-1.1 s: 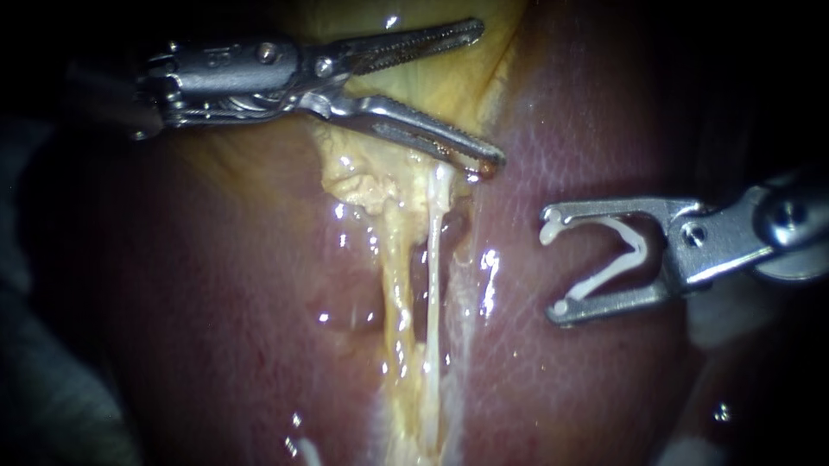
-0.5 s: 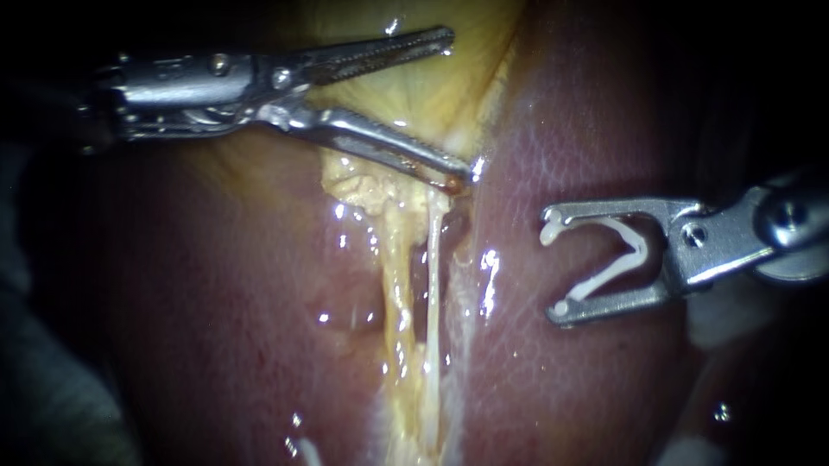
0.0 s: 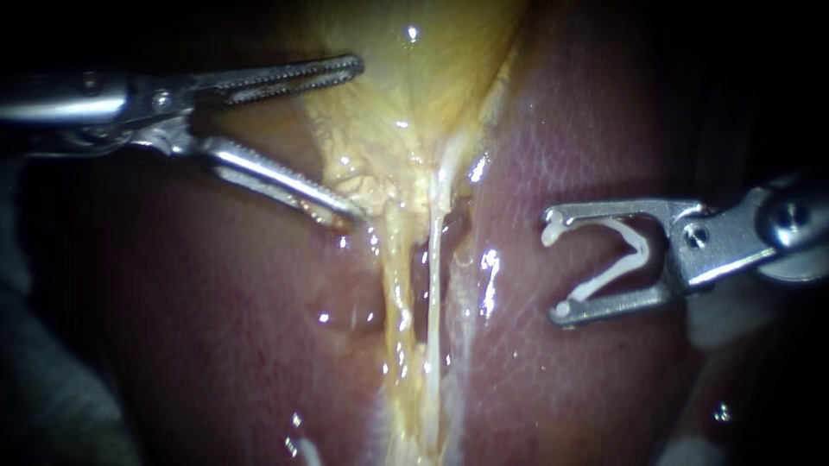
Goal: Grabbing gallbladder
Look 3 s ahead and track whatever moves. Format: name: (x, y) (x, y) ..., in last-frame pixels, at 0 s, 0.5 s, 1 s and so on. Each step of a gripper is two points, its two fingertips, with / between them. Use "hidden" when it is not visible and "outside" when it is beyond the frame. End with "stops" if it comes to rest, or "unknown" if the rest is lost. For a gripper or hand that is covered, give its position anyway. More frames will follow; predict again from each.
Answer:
left gripper: (360, 65)/(361, 223) (367, 122)/(360, 235) (374, 160)/(362, 235) (379, 168)/(370, 216) (384, 177)/(378, 198) (367, 166)/(361, 182) (344, 150)/(338, 168)

